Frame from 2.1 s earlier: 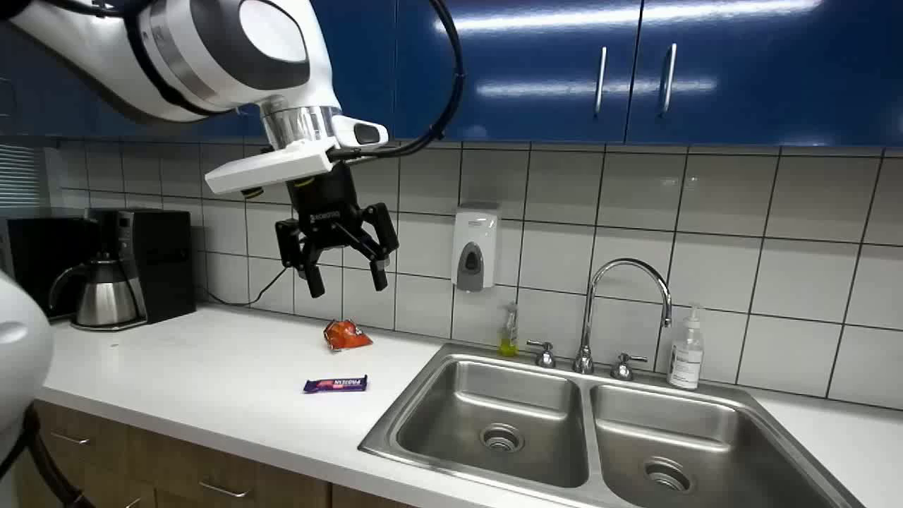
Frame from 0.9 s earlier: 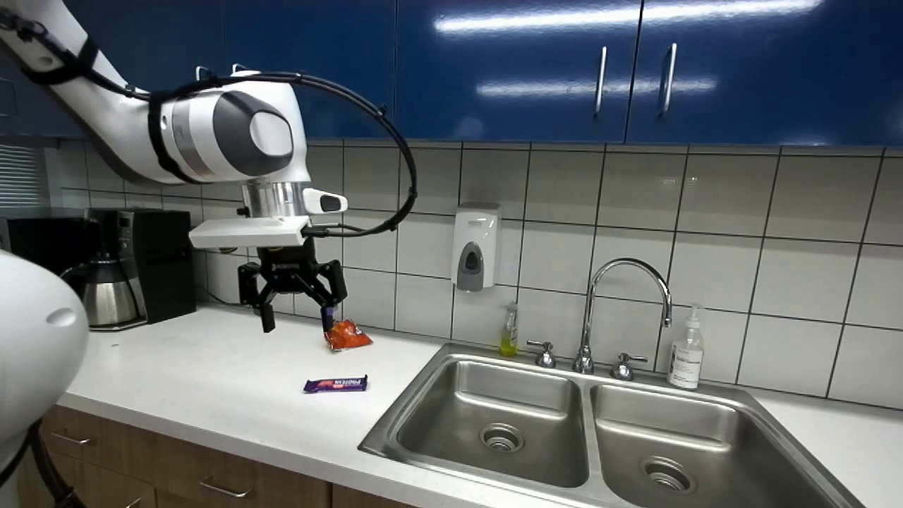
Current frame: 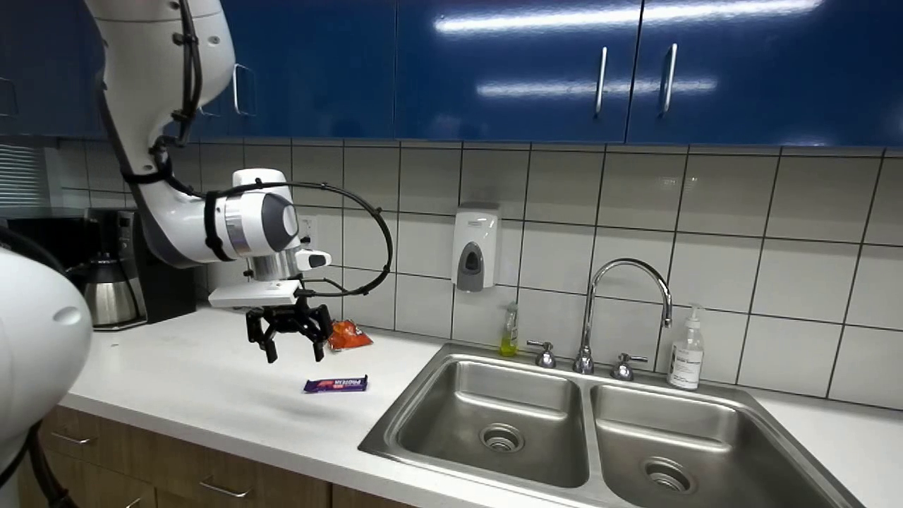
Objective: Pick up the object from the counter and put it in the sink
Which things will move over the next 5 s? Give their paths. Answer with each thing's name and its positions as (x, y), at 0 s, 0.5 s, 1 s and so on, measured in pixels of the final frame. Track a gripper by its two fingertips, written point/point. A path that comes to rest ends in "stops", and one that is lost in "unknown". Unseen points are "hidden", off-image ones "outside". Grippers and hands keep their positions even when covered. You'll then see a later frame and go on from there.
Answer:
gripper: (319, 358)/(274, 361) (333, 362)/(293, 365) (343, 368)/(305, 372) (350, 368)/(313, 372) (349, 370)/(313, 375) (350, 371)/(313, 375) (351, 373)/(315, 376) (342, 376)/(308, 375) (338, 377)/(309, 373) (339, 383)/(317, 374) (346, 386)/(331, 375)

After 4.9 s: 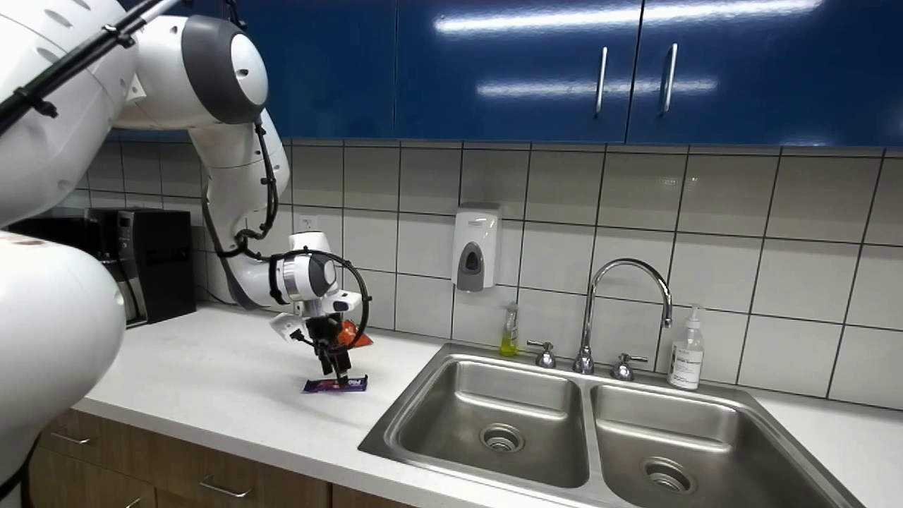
purple snack bar: (336, 384) (336, 384) (336, 384) (336, 384) (336, 384) (336, 384) (340, 379) (345, 374) (350, 370) (361, 368) (372, 366)
gripper: (345, 384)/(328, 374) (346, 387)/(334, 375) (348, 388)/(340, 375) (350, 390)/(342, 377) (351, 392)/(343, 380) (351, 387)/(348, 381) (352, 387)/(348, 382) (357, 383)/(354, 378) (365, 370)/(361, 365) (374, 364)/(369, 360) (384, 367)/(379, 363)

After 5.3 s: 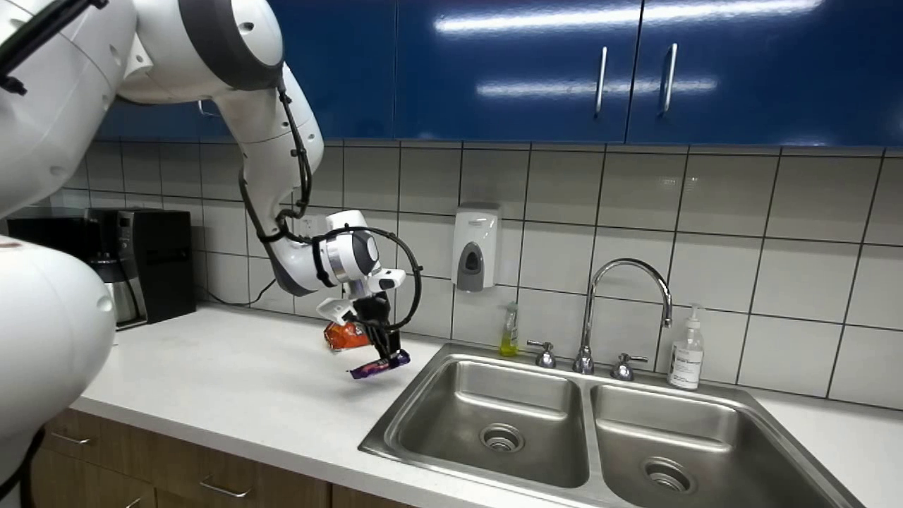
purple snack bar: (380, 365) (398, 373) (418, 381) (434, 387) (440, 389) (441, 390) (448, 398) (456, 405) (471, 416) (485, 425) (492, 437)
gripper: (395, 366)/(387, 362) (412, 374)/(402, 371) (435, 380)/(423, 378) (452, 388)/(440, 385) (457, 388)/(445, 386) (457, 388)/(445, 386) (458, 393)/(446, 390) (470, 402)/(459, 398) (486, 418)/(475, 413) (503, 426)/(492, 421) (507, 439)/(497, 433)

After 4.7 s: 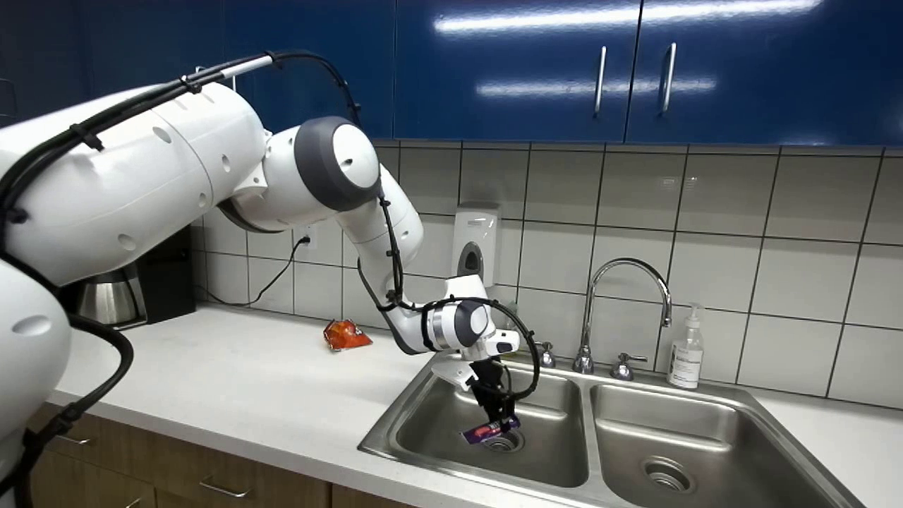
purple snack bar: (491, 429) (495, 442) (499, 453) (502, 463) stops
gripper: (507, 431)/(496, 426) (509, 445)/(498, 440) (515, 456)/(504, 451) (518, 463)/(504, 456) (525, 455)/(500, 443) (528, 424)/(500, 416) (523, 408)/(489, 405) (518, 406)/(481, 405) (516, 403)/(476, 404) (502, 392)/(460, 394) (485, 383)/(442, 387)

